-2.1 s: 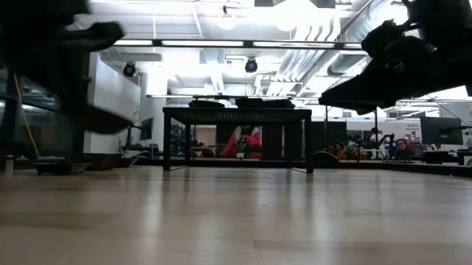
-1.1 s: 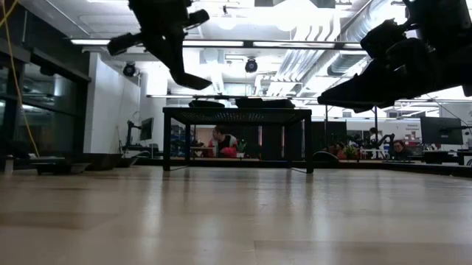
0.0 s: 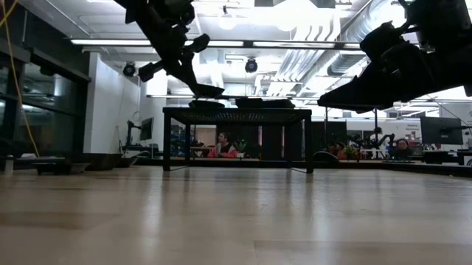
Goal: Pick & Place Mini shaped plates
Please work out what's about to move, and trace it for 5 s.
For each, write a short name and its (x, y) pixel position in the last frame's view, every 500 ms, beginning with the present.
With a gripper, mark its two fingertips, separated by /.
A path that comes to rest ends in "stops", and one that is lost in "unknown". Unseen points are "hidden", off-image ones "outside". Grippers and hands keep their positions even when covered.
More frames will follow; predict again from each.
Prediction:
shallow oval plate: (208, 91) (208, 93) (207, 94) (209, 97) (209, 98) (208, 100) (206, 102) (208, 100) (207, 101) stops
robot's left gripper: (196, 89)/(196, 89) (196, 91)/(196, 91) (194, 92)/(194, 92) (197, 96)/(197, 96) (197, 97)/(196, 97) (199, 96)/(193, 99) (198, 96)/(190, 101) (200, 89)/(192, 94) (199, 91)/(189, 96) (206, 85)/(189, 95) (165, 89)/(145, 89)

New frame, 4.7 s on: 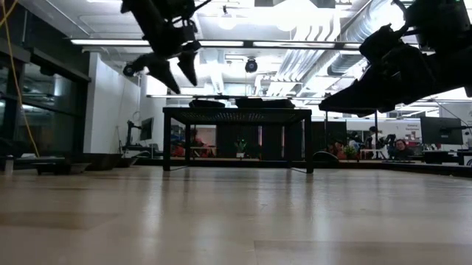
small square dish: (62, 169) (62, 169) (62, 169) (62, 169) (62, 169) (63, 169) (63, 169) (63, 169) (63, 169) (63, 168) (68, 160)
robot's left gripper: (195, 86)/(179, 94) (145, 93)/(121, 94) (95, 135)/(61, 145) (75, 151)/(46, 168) (70, 157)/(43, 176) (63, 162)/(49, 173) (60, 165)/(53, 170) (58, 167)/(51, 172) (58, 167)/(51, 171) (57, 168)/(54, 170) (57, 167)/(57, 167)

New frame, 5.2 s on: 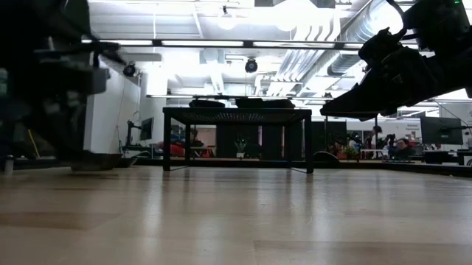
small square dish: (69, 157) (135, 111) (192, 63) (216, 62) (232, 71) (249, 81) (252, 89) (249, 91) (249, 93) (249, 96) (249, 101)
robot's left gripper: (72, 156)/(72, 156) (122, 113)/(121, 113) (186, 54)/(186, 54) (226, 47)/(226, 47) (253, 63)/(253, 63) (251, 80)/(251, 80) (248, 88)/(248, 88) (246, 91)/(246, 91) (245, 92)/(245, 92) (246, 93)/(246, 93) (247, 90)/(245, 96)
robot's right gripper: (323, 108)/(320, 111) (323, 108)/(320, 111) (323, 108)/(320, 111) (323, 110)/(321, 113) (324, 115)/(322, 118) (325, 118)/(323, 120) stops

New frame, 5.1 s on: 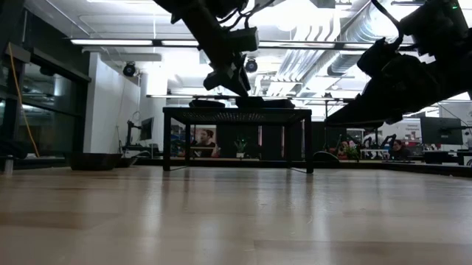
deep dark dish: (94, 161) (94, 161) (94, 161) (94, 161) (94, 161) (94, 161) (94, 161) (95, 161) (99, 156) (111, 151) (129, 121)
robot's left gripper: (248, 90)/(246, 96) (233, 58)/(229, 64) (163, 73)/(157, 78) (125, 108)/(118, 115) (98, 125)/(87, 131) (91, 143)/(79, 151) (84, 146)/(74, 155) (85, 152)/(77, 159) (78, 158)/(77, 159) (82, 155)/(82, 155) (99, 121)/(99, 121)
robot's right gripper: (327, 120)/(325, 123) (330, 127)/(328, 130) (326, 119)/(325, 124) (327, 119)/(325, 124) (329, 124)/(327, 128) (330, 126)/(328, 130) (330, 126)/(328, 130) (330, 126)/(327, 130) (330, 126)/(327, 130) (330, 126)/(328, 130) (329, 91)/(321, 98)

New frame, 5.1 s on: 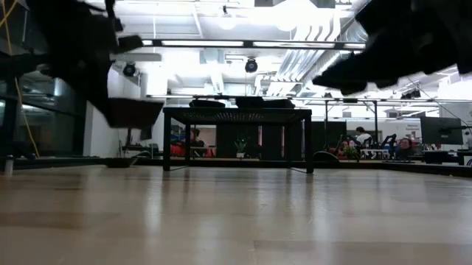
deep dark dish: (133, 113) (176, 85) (216, 69) (228, 65) (225, 64) (223, 60) (224, 57) (225, 58) (226, 64) (232, 70) (248, 60)
robot's left gripper: (107, 113)/(107, 113) (152, 87)/(152, 87) (196, 68)/(196, 68) (202, 67)/(202, 67) (199, 63)/(199, 63) (200, 59)/(200, 59) (200, 54)/(200, 54) (202, 54)/(202, 54) (203, 54)/(202, 55) (207, 47)/(196, 56) (191, 25)/(179, 42)
robot's right gripper: (324, 77)/(315, 83) (297, 27)/(289, 28) (288, 20)/(279, 15) (246, 41)/(242, 30) (233, 57)/(231, 47) (234, 66)/(232, 57) (234, 66)/(232, 57) (231, 60)/(231, 58) (231, 59)/(231, 59) (235, 64)/(235, 64) (250, 53)/(250, 53)

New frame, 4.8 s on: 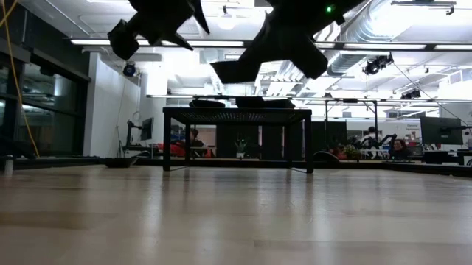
deep dark dish: (236, 71) (265, 43) (280, 52) (278, 66) (276, 79) (273, 92) (273, 102) stops
robot's left gripper: (208, 32)/(193, 46) (164, 31)/(153, 46) (137, 52)/(128, 68) (131, 83)/(125, 98) (132, 98)/(127, 112) (132, 98)/(127, 112) (132, 99)/(127, 112) (132, 99)/(127, 113) (135, 106)/(132, 116) (119, 125)/(115, 129) (102, 143)/(97, 147)
robot's right gripper: (240, 62)/(240, 62) (268, 36)/(268, 36) (282, 41)/(282, 41) (280, 52)/(280, 52) (272, 67)/(272, 67) (269, 85)/(269, 85) (268, 89)/(268, 89) (269, 88)/(272, 86) (282, 59)/(284, 60) (297, 63)/(296, 64) (345, 104)/(340, 105)

